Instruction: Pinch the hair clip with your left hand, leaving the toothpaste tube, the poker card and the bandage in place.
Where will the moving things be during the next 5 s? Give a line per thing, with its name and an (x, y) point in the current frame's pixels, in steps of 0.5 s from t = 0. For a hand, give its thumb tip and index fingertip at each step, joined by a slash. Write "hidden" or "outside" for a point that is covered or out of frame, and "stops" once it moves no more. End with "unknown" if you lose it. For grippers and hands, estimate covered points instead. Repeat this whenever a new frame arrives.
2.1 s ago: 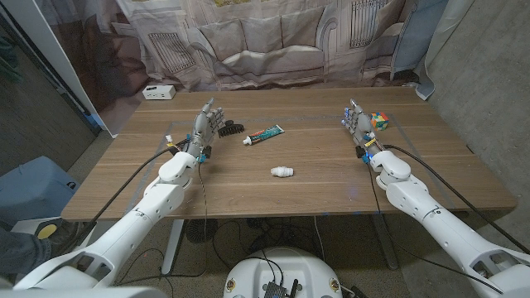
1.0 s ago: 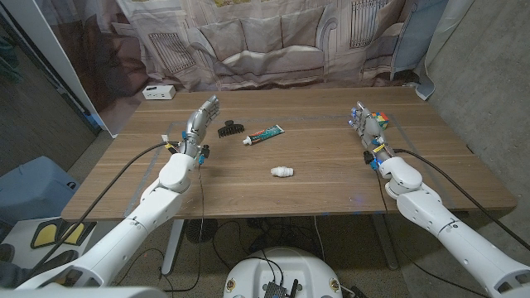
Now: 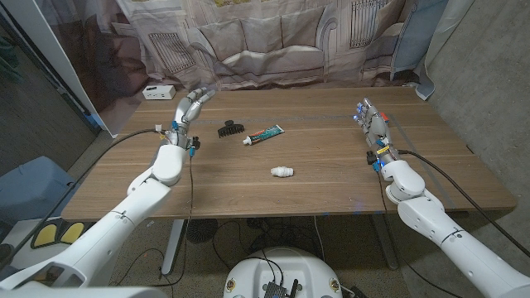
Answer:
left robot hand: (214, 91)/(205, 89) (215, 94)/(203, 87) (219, 98)/(205, 86) (224, 100)/(209, 85) (227, 104)/(214, 88) (228, 108)/(216, 92) (228, 113)/(218, 97) (226, 117)/(219, 101) (225, 120)/(219, 104) (225, 122)/(220, 107) (228, 124)/(222, 110)
right robot hand: (365, 99)/(359, 105) (365, 101)/(359, 107) (366, 103)/(359, 109) (368, 106)/(360, 111) (369, 107)/(362, 112) (371, 108)/(364, 113) (373, 110)/(365, 115) (374, 112)/(367, 117) stops

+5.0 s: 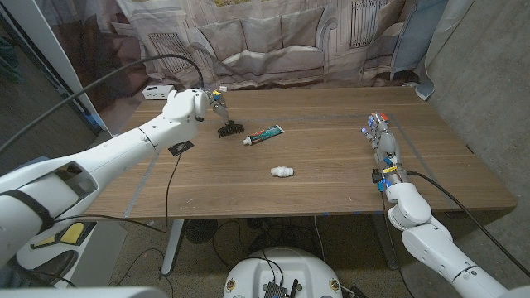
left robot hand: (228, 124)/(222, 110) (229, 126)/(223, 112) (231, 128)/(225, 114) (232, 131)/(226, 116) (234, 132)/(227, 118) stops

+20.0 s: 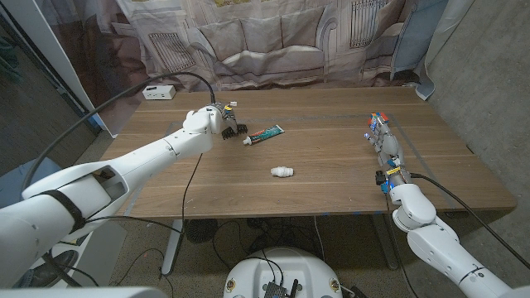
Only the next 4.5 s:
left robot hand: (237, 132)/(231, 121) (238, 132)/(231, 120) (239, 131)/(230, 119) (241, 130)/(230, 116) (243, 127)/(230, 113) (243, 123)/(229, 111) (242, 118)/(229, 107) (242, 113)/(229, 103) (242, 109)/(229, 100) (243, 104)/(229, 97)

